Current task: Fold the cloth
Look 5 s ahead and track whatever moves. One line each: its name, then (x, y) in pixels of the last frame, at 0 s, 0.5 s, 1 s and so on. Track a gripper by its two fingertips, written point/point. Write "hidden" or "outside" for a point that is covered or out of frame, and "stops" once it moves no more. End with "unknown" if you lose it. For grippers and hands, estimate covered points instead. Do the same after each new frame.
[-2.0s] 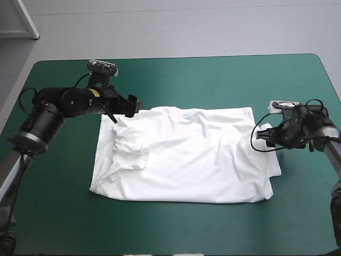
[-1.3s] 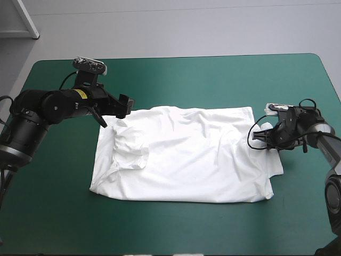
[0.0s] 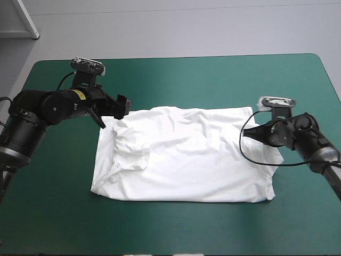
white T-shirt: (184, 155) (183, 155) (183, 155) (183, 155) (183, 155) (183, 155) (183, 155) (183, 154) (181, 141) (177, 127) (177, 127)
left gripper: (97, 111)/(120, 116) (97, 111)/(120, 116) (97, 113)/(120, 118) (96, 138)/(117, 143) (95, 164)/(114, 168) (94, 187)/(111, 191) (100, 189)/(104, 190) (100, 188)/(104, 189) (98, 158)/(101, 159) (104, 118)/(107, 118) (103, 114)/(109, 115)
right gripper: (262, 142)/(265, 143) (235, 153)/(239, 153) (230, 160)/(248, 156) (237, 174)/(255, 170) (243, 187)/(262, 184) (249, 199)/(268, 196) (248, 198)/(264, 194) (252, 192)/(256, 192) (253, 158)/(257, 157) (235, 112)/(238, 111) (235, 113)/(241, 112)

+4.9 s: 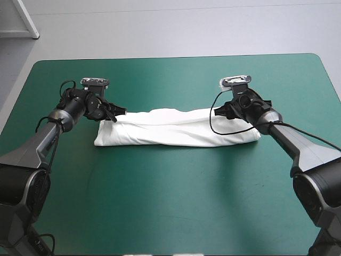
white T-shirt: (177, 127) (177, 127) (177, 127) (177, 127) (177, 127) (174, 126) (169, 122) (165, 117) (159, 114) (149, 115) (139, 121)
left gripper: (105, 116)/(108, 116) (105, 110)/(120, 110) (144, 121)/(148, 122) (157, 131)/(160, 132) (157, 131)/(160, 132) (157, 131)/(160, 132) (154, 127)/(158, 128) (152, 122)/(155, 123) (137, 132)/(141, 133) (93, 179)/(97, 180) (65, 206)/(68, 207)
right gripper: (235, 114)/(239, 113) (240, 110)/(259, 109) (255, 116)/(275, 117) (252, 119)/(270, 121) (243, 124)/(260, 130) (237, 124)/(242, 127) (225, 112)/(228, 114) (212, 99)/(215, 101) (194, 90)/(197, 92) (164, 93)/(167, 95) (144, 102)/(154, 102)

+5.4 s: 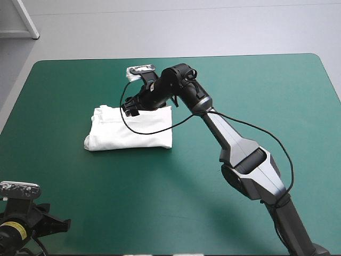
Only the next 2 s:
white T-shirt: (130, 128) (130, 128) (130, 128) (152, 121) (213, 119)
right gripper: (129, 113)/(148, 109) (145, 122)/(156, 120) (160, 132)/(165, 131) (184, 116)/(187, 115) (246, 117)/(249, 116)

